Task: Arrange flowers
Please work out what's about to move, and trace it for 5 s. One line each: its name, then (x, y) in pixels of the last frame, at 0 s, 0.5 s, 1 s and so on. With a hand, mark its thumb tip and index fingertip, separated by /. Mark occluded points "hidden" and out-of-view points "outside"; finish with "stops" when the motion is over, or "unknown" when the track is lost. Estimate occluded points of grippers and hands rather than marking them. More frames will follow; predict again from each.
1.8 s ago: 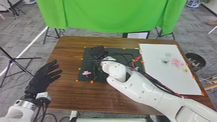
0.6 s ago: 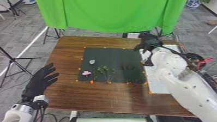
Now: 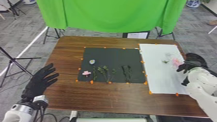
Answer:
yellow flower: hidden hidden hidden hidden (176, 70) (172, 69) (164, 69) (164, 69) hidden (163, 73) hidden
right robot hand: (184, 73)/(177, 71) (187, 77)/(182, 74) (185, 77)/(180, 74) (182, 77)/(178, 73) (180, 78)/(175, 73) (177, 78)/(172, 73) (174, 78)/(168, 73) (169, 79)/(162, 74) (166, 79)/(160, 74) (164, 76)/(159, 71) (149, 69)/(144, 64)

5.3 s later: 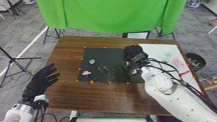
yellow flower: (127, 62) (97, 60) hidden hidden hidden (102, 65) stops
right robot hand: (129, 65)/(125, 60) (99, 62)/(94, 58) (101, 64)/(97, 61) (101, 65)/(97, 62) (102, 65)/(97, 63) (102, 66)/(97, 63) (112, 59)/(105, 56) (131, 57)/(123, 54) (158, 63)/(152, 60) (165, 66)/(160, 63) (157, 65)/(153, 62)

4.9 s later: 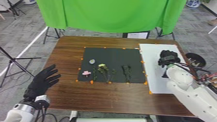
white flower with green base: hidden (131, 53) (117, 61) (112, 63) (112, 65) stops
large pink flower: hidden (177, 62) (177, 62) (177, 62) (177, 62) (177, 62) hidden hidden (177, 62) (170, 62) (150, 52)
right robot hand: (163, 66)/(159, 64) (133, 57)/(128, 56) (119, 64)/(115, 63) (114, 67)/(110, 66) (114, 68)/(108, 66) (116, 68)/(107, 64) (154, 59)/(147, 56) (173, 62)/(166, 60) (178, 68)/(174, 67) (174, 67)/(170, 65) (156, 62)/(150, 57)

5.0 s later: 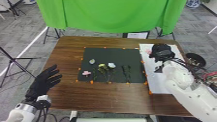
large pink flower: (150, 52) (133, 56) (127, 58) (125, 59) stops
round white flower: hidden (168, 55) (168, 55) (168, 55) (168, 55) (168, 55) (168, 55) (164, 58) (152, 59) (137, 71) (135, 71)
right robot hand: (156, 62)/(150, 57) (140, 63)/(134, 59) (133, 64)/(129, 61) (133, 64)/(127, 60) (146, 62)/(139, 58) (162, 59)/(155, 57) (169, 59)/(163, 58) (166, 60)/(159, 58) (156, 62)/(147, 59) (141, 72)/(134, 69) (140, 73)/(129, 67)

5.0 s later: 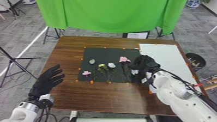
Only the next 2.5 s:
left robot hand: (48, 72)/(59, 65) (47, 68)/(58, 61) (45, 67)/(55, 59) (47, 67)/(56, 59) (51, 68)/(60, 60) (53, 69)/(62, 61)
right robot hand: (140, 73)/(129, 67) (152, 56)/(148, 44) (166, 52)/(159, 44) (172, 55)/(160, 50) (169, 55)/(158, 50) (168, 56)/(156, 50)

